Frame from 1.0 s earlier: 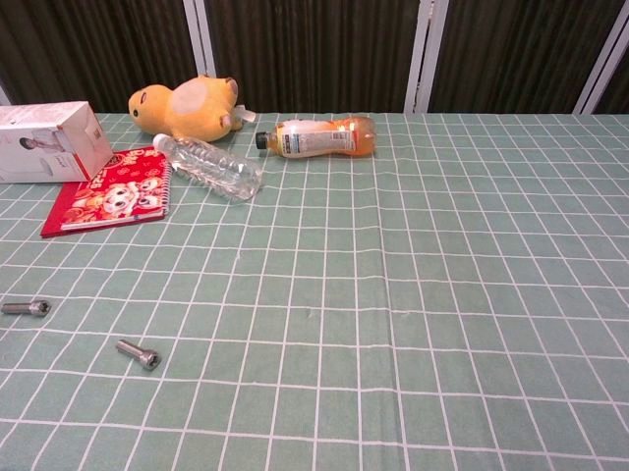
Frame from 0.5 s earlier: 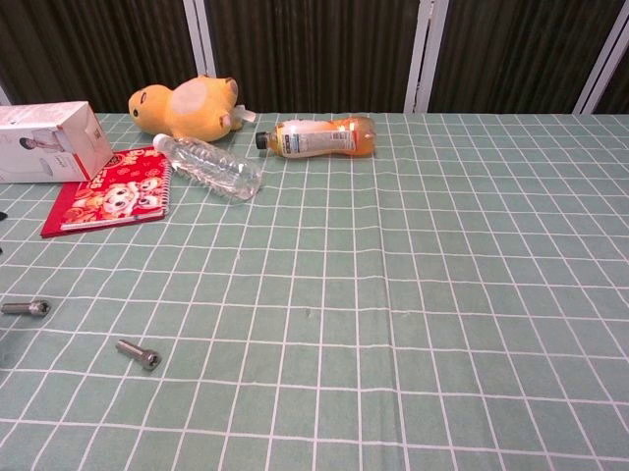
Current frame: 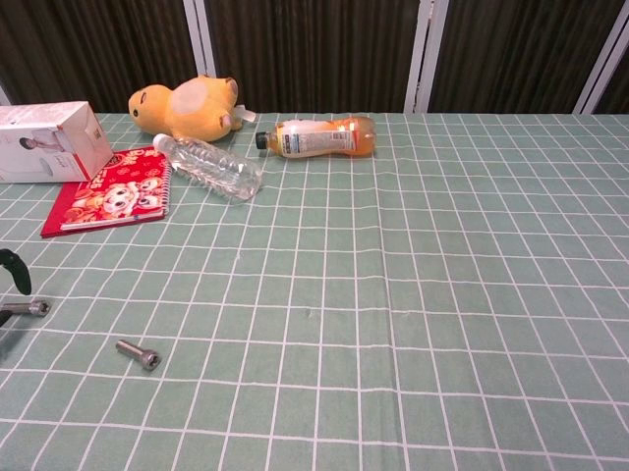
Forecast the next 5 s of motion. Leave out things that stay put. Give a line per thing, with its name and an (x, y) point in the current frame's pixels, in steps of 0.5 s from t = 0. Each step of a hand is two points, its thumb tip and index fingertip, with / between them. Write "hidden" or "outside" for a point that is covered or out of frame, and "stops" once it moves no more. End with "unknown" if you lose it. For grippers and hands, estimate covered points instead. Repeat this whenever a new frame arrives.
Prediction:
silver socket-head bolt: (27, 308) (27, 308) (27, 308) (28, 302) (34, 292) (28, 292) (26, 302) (40, 312) (46, 316) stops
silver and black robot hand: (10, 312)/(27, 291) (15, 312)/(28, 293) (9, 316)/(19, 300) (7, 305)/(16, 294) (11, 293)/(21, 283) (4, 290)/(13, 280) (3, 299)/(12, 287) (16, 307)/(27, 295) (24, 312)/(37, 298) (28, 311)/(53, 290) (41, 334)/(81, 298)

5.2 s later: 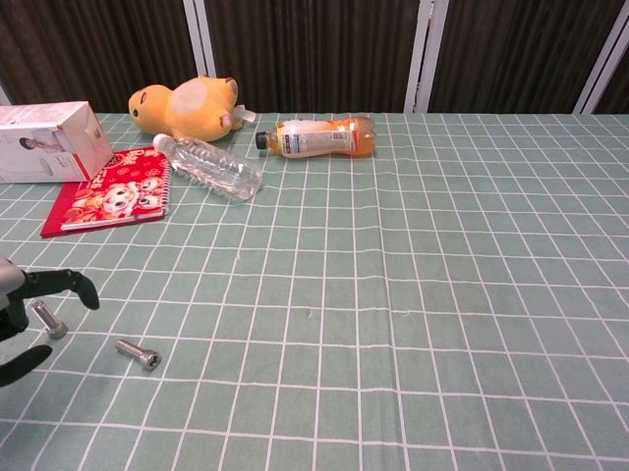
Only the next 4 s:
silver and black robot hand: (48, 349)/(94, 306) (96, 354)/(121, 330) (107, 357)/(129, 333) (108, 356)/(123, 338) (107, 354)/(116, 340) (112, 354)/(121, 339) (119, 354)/(129, 339) (107, 347)/(146, 298) outside

